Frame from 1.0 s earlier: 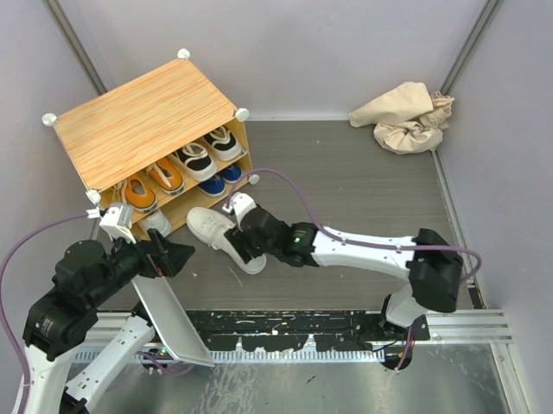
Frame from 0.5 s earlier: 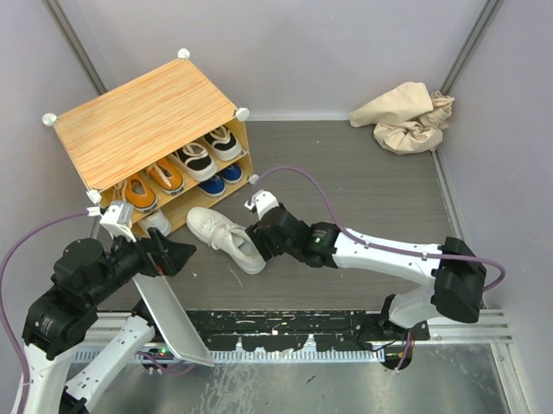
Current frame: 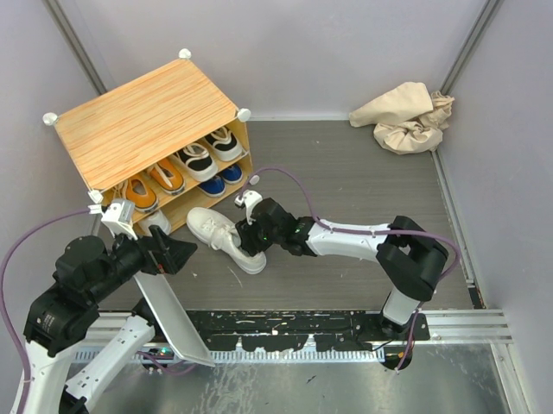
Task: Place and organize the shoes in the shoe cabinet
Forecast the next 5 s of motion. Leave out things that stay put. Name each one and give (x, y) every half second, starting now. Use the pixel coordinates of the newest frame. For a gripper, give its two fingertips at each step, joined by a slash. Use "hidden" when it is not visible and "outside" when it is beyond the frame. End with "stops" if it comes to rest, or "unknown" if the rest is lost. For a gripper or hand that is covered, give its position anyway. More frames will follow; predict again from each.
white sneaker: (225, 239) (224, 244) (210, 222) (196, 213) (193, 211) (190, 210) (188, 209) (183, 206) (175, 201) (169, 197) (166, 193)
robot's right gripper: (242, 247)/(254, 237) (247, 241)/(249, 240) (231, 219)/(233, 218) (209, 210)/(213, 208) (205, 225)/(231, 212) (203, 238)/(225, 219) (200, 241)/(219, 223) (204, 223)/(208, 219) (187, 214)/(196, 207) (181, 212)/(191, 204) (177, 207)/(187, 199)

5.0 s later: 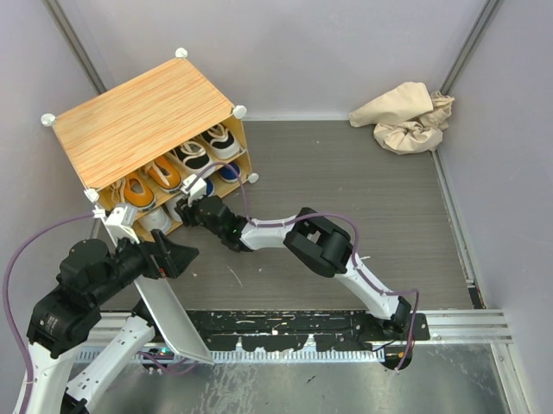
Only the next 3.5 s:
translucent white cabinet door: (159, 296) (160, 294) (161, 293) (161, 293) (161, 293) (161, 290) (163, 282) (179, 206)
robot's left gripper: (171, 247)/(197, 249) (175, 246)/(200, 247) (176, 239)/(201, 240) (177, 193)/(204, 195) (201, 134)/(226, 133) (218, 119)/(246, 120) (213, 133)/(240, 138) (206, 167)/(222, 187)
robot's right gripper: (177, 207)/(187, 199) (177, 206)/(187, 199) (193, 220)/(216, 203) (208, 259)/(225, 228) (234, 331)/(246, 291) (209, 365)/(219, 324) (194, 335)/(216, 298) (283, 240)/(316, 239)

